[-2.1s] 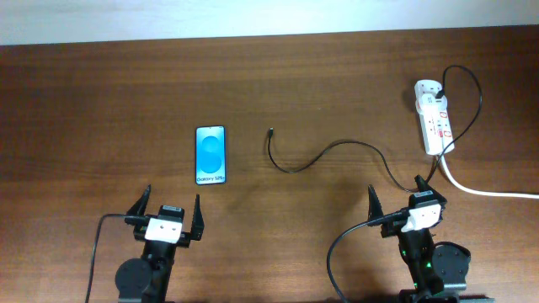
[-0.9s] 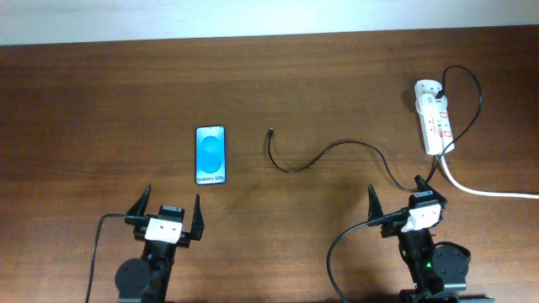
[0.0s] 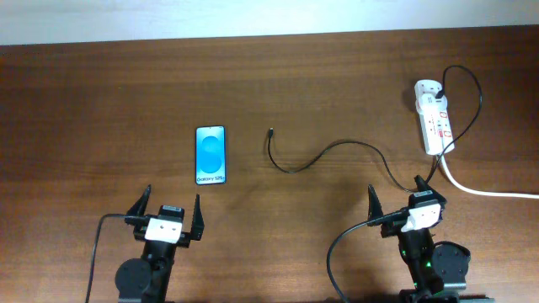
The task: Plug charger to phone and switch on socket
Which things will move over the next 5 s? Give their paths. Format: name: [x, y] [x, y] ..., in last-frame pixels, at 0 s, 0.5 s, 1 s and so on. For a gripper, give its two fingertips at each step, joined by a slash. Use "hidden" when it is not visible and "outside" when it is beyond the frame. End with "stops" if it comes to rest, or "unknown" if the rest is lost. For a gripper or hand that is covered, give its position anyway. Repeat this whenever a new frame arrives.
blue-screen smartphone: [211, 155] [211, 155] [211, 155] [211, 155] [211, 155] [211, 155] [211, 155] [218, 141] [235, 114] [249, 95] [252, 102]
robot's left gripper: [151, 188]/[196, 196] [151, 188]/[196, 196] [144, 182]/[192, 189] [136, 146]/[187, 155] [167, 86]/[209, 97] [187, 130]/[225, 127] [195, 153]/[231, 151] [197, 154]/[225, 154] [221, 113]/[244, 95] [243, 112]/[247, 77] [232, 132]/[241, 102]
robot's right gripper: [371, 186]/[415, 177] [371, 186]/[414, 177] [370, 186]/[414, 176] [384, 182]/[433, 172] [384, 149]/[432, 143] [355, 145]/[392, 146] [355, 145]/[392, 146] [355, 143]/[392, 144] [350, 121]/[384, 129] [346, 112]/[378, 122] [261, 107]/[278, 114]

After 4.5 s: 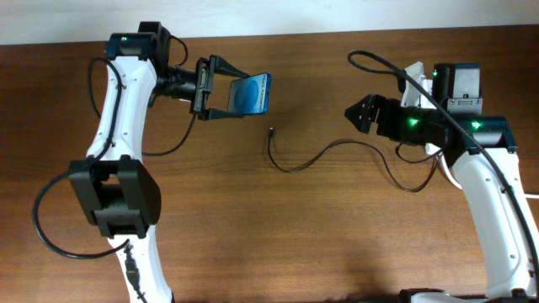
blue-screen smartphone: [249, 94] [252, 102] [254, 109] [273, 114] [344, 105] [332, 89] [318, 66] [304, 62] [288, 62] [202, 87] [204, 85]
robot's left gripper: [243, 112]/[247, 77] [232, 132]/[241, 102] [234, 134]/[243, 104] [232, 138]/[247, 99] [229, 116]/[254, 86] [243, 100]/[265, 77] [273, 62]/[278, 40] [289, 61]/[294, 50] [293, 57]/[293, 56] [197, 79]/[197, 78] [204, 77]/[204, 76]
robot's right gripper: [347, 113]/[379, 123] [267, 105]/[286, 113] [244, 122]/[247, 123] [279, 112]/[279, 113] [346, 109]/[346, 109] [339, 94]/[340, 94] [319, 69]/[319, 70] [298, 73]/[298, 73] [298, 65]/[293, 82] [312, 130]/[326, 140] [271, 126]/[281, 130]

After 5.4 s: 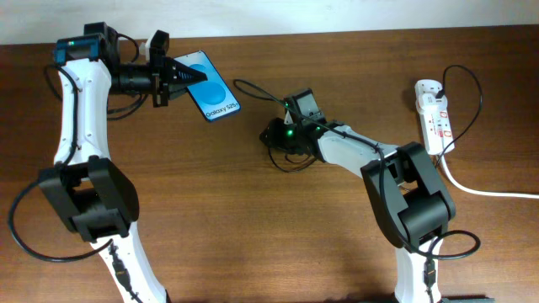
blue-screen smartphone: [206, 86] [206, 86] [206, 90] [216, 77] [238, 82] [238, 82] [238, 81] [238, 81] [243, 82] [246, 82] [247, 82]
black charger cable: [379, 150] [379, 150] [378, 151] [396, 153] [375, 151] stops
robot's left gripper: [205, 77]/[205, 77] [205, 78]/[205, 78] [204, 81]/[204, 81] [215, 68]/[215, 68] [238, 72]/[238, 72] [238, 72]/[238, 72] [238, 72]/[238, 72] [238, 70]/[238, 70] [241, 71]/[241, 71] [246, 72]/[246, 72] [248, 72]/[248, 72]
robot's right gripper: [262, 136]/[272, 140] [266, 136]/[273, 138] [263, 143]/[263, 143] [314, 144]/[314, 144] [260, 144]/[260, 144] [259, 140]/[259, 140] [261, 140]/[261, 140] [263, 138]/[264, 138] [263, 139]/[263, 139] [263, 138]/[263, 138] [266, 136]/[267, 136]

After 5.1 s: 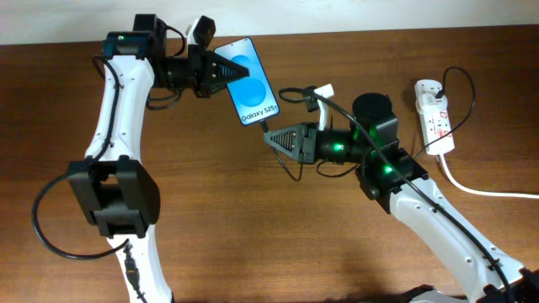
blue-screen smartphone: [248, 82] [250, 116] [250, 135] [249, 141] [247, 145] stops
black charger cable: [376, 150] [372, 158] [371, 163] stops
robot's left gripper: [248, 72]/[248, 72] [242, 102]/[242, 101] [256, 129]/[256, 129] [251, 136]/[255, 135] [237, 142]/[253, 138] [214, 113]/[239, 110] [175, 53]/[217, 50] stops
robot's right gripper: [266, 135]/[268, 134] [268, 133]/[279, 132] [271, 140]/[287, 142] [271, 141]/[288, 143] [271, 141]/[288, 143] [276, 150]/[302, 151] [459, 78]/[506, 102] [531, 102]/outside [528, 97]/outside [489, 95]/[516, 122] [454, 107]/[479, 130]

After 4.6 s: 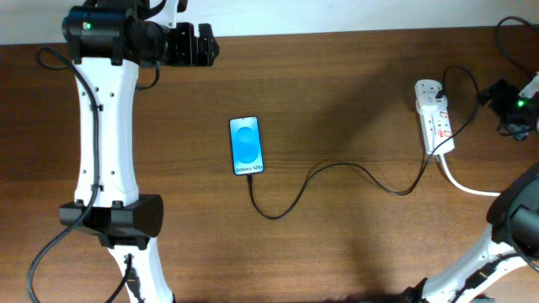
robot's right gripper: [476, 95]/[502, 120] [447, 109]/[473, 131] [443, 114]/[471, 135] [442, 114]/[469, 136] [445, 111]/[472, 133] [443, 112]/[471, 134] [424, 119]/[452, 140] [491, 123]/[517, 153] [502, 58]/outside [429, 117]/[482, 124] [438, 121]/[502, 120]

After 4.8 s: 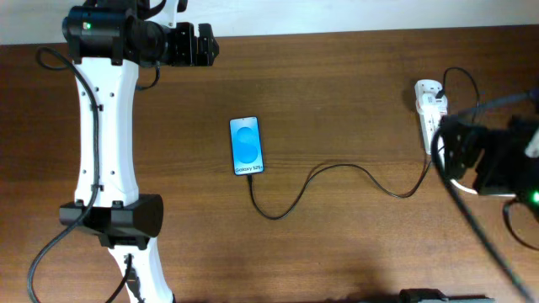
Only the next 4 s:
robot's left gripper: [175, 53]/[217, 50] [175, 53]/[217, 50] [175, 53]/[217, 51] [175, 53]/[217, 51] [169, 72]/[213, 70] [139, 168]/[188, 169] [127, 169]/[179, 170] [131, 193]/[177, 191] [131, 194]/[177, 191]
robot's right gripper: [441, 117]/[507, 117] [402, 157]/[453, 154] [383, 179]/[427, 178] stops

